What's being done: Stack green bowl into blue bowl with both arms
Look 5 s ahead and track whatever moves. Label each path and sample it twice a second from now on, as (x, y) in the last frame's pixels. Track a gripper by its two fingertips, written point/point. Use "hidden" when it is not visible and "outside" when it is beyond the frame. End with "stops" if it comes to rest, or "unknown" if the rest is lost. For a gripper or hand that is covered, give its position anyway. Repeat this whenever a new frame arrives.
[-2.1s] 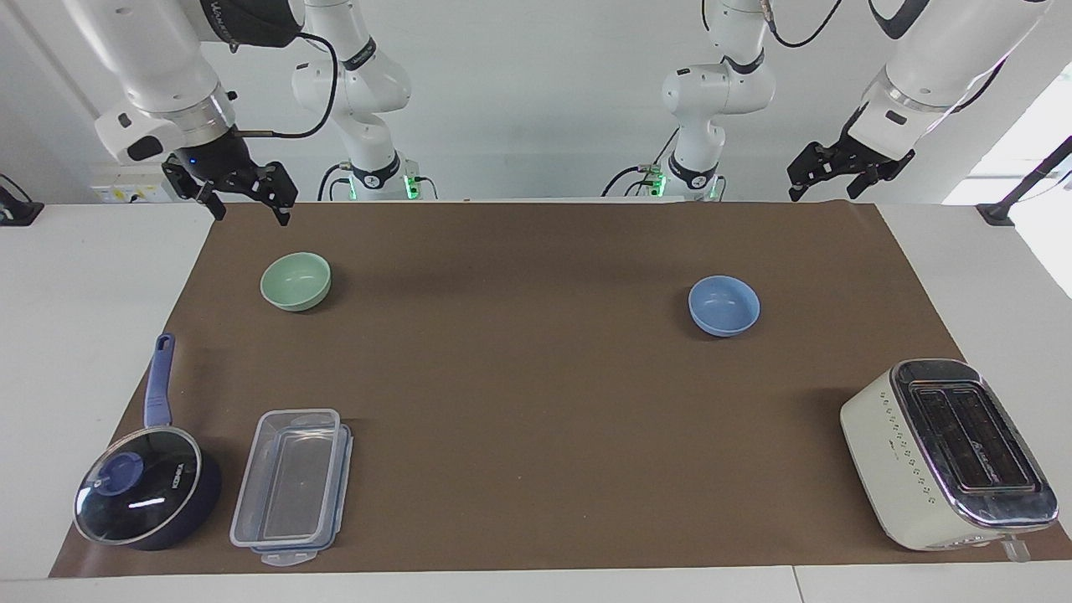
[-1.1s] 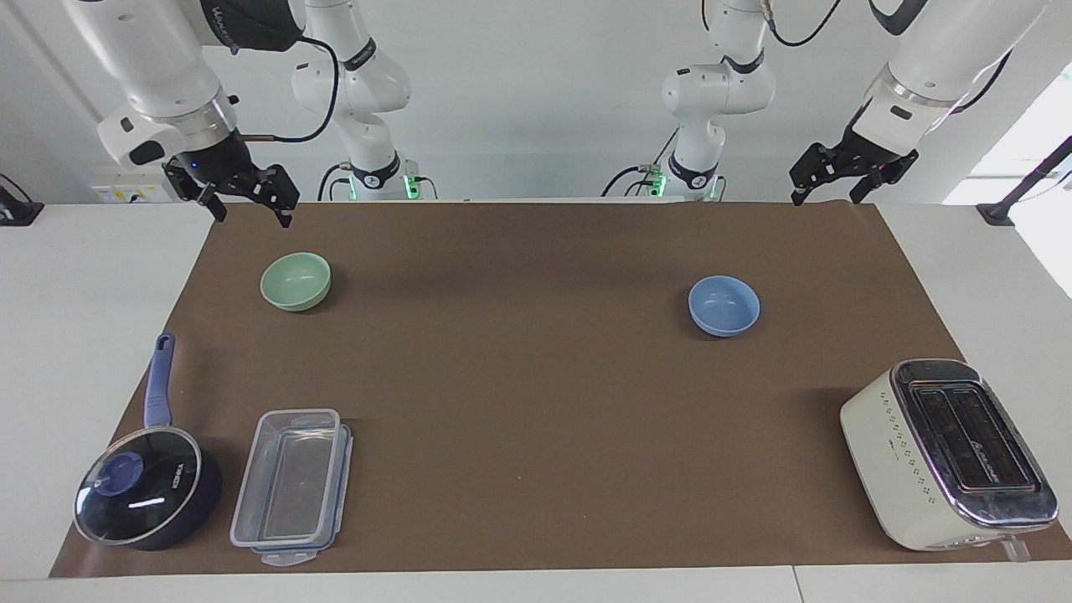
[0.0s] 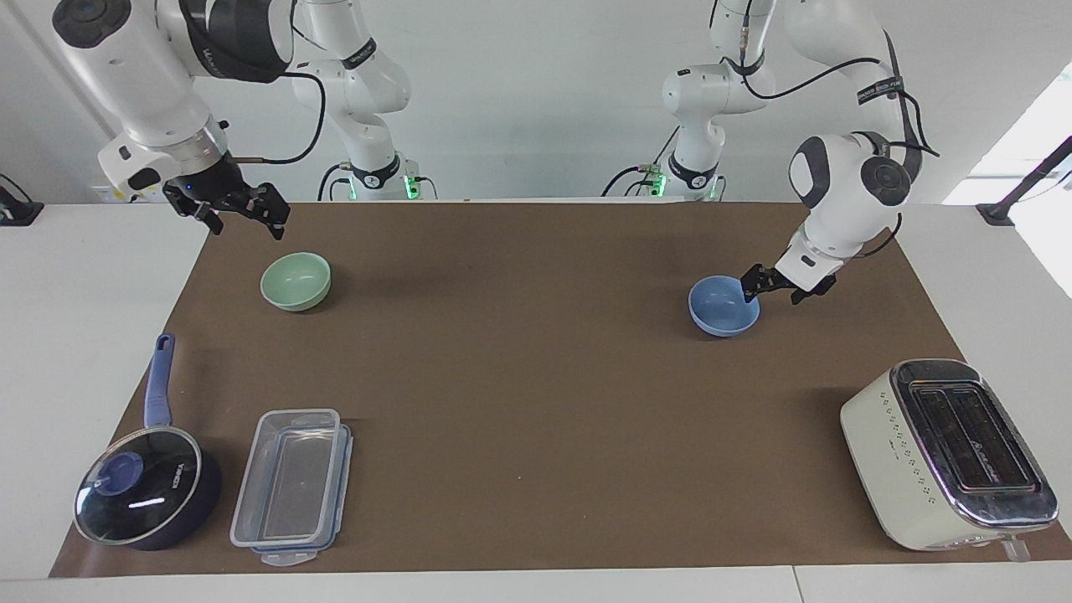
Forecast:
green bowl: (297, 281) (297, 281) (297, 281) (297, 281) (297, 281) (298, 281) (293, 277) (328, 281) (405, 285) (484, 283) (540, 288)
blue bowl: (724, 305) (724, 305) (724, 305) (722, 302) (630, 299) (565, 294) (548, 297) stops
robot's left gripper: (749, 300)/(793, 302) (742, 302)/(781, 305) (734, 303)/(764, 306) (749, 307)/(751, 307) (673, 302)/(675, 302) (581, 292)/(583, 292) (576, 298)/(578, 298) (562, 296)/(587, 296) (652, 293)/(697, 292) (759, 281)/(808, 276) (790, 230)/(845, 228)
robot's right gripper: (220, 231)/(276, 235) (229, 249)/(278, 250) (233, 267)/(278, 267) (235, 284)/(278, 285) (245, 286)/(282, 287) (265, 288)/(279, 287) (264, 283)/(267, 283) (291, 289)/(294, 289) (379, 293)/(381, 292) (467, 289)/(470, 288) (507, 296)/(509, 296)

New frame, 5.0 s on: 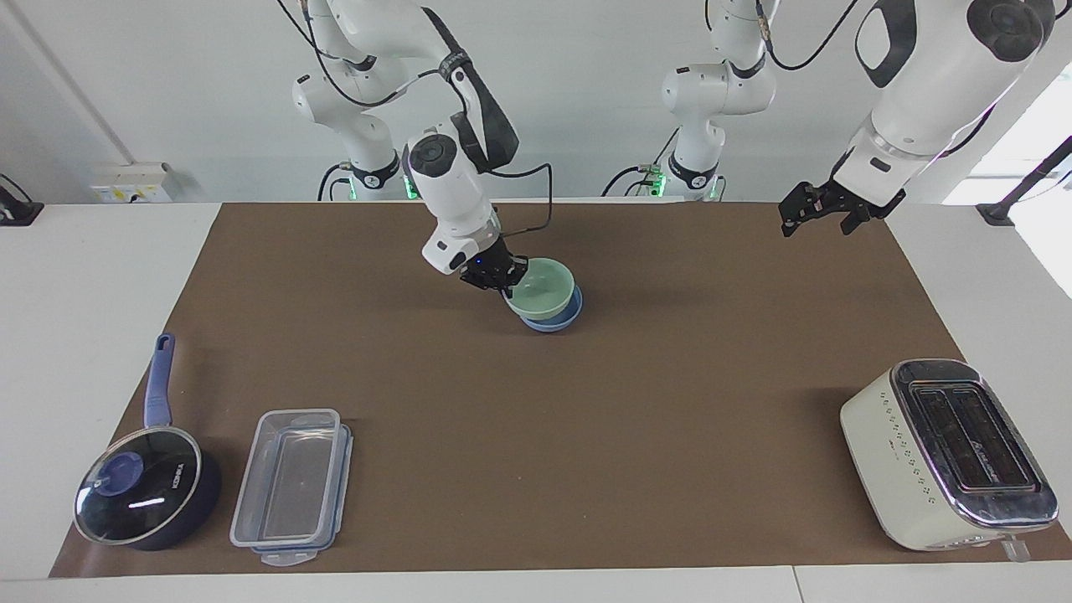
robot's left gripper: (790, 231)/(844, 229) (788, 213)/(842, 212) (790, 212)/(844, 210) stops
robot's right gripper: (507, 296)/(509, 296) (519, 298)/(521, 298) (515, 300)/(518, 300) (516, 300)/(518, 300) (514, 300)/(520, 300) (477, 301)/(520, 298) (376, 303)/(423, 306) (282, 294)/(332, 299) (248, 251)/(304, 258) (227, 230)/(285, 238) (228, 230)/(287, 238)

